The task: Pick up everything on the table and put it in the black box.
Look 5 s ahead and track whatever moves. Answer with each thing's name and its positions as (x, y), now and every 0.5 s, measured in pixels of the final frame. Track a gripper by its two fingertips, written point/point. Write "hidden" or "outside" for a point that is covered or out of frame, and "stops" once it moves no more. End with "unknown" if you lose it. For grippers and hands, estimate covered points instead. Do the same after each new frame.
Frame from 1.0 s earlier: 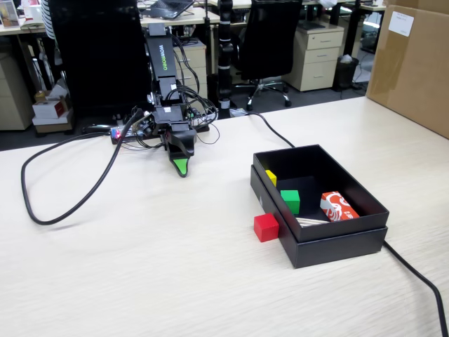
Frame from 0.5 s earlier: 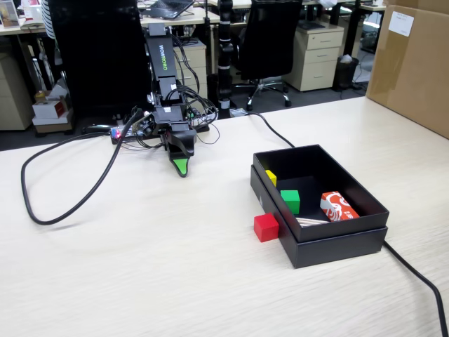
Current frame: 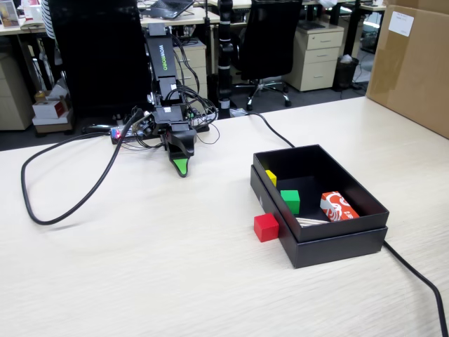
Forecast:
red cube: (267, 227) (267, 227) (267, 227) (267, 227) (267, 227) (267, 227) (266, 226) (257, 169) (282, 158) (303, 188) (304, 191)
robot gripper: (183, 176)/(189, 155) (183, 176)/(189, 155) (184, 174)/(190, 160) (193, 161)/(198, 156) (229, 177)/(241, 173) (251, 216)/(268, 222) (257, 227)/(270, 235) (250, 177)/(261, 179) (274, 164)/(287, 168) (293, 186)/(315, 184) (222, 179)/(236, 167)

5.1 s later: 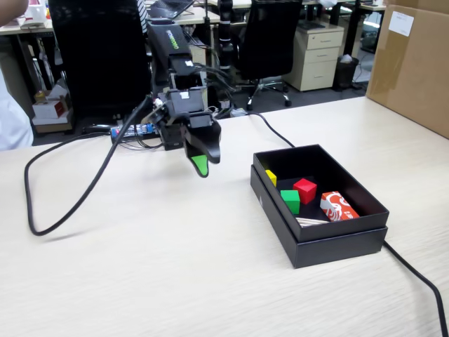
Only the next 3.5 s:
robot gripper: (204, 176)/(215, 163) (189, 173)/(196, 159) (189, 176)/(193, 157) stops

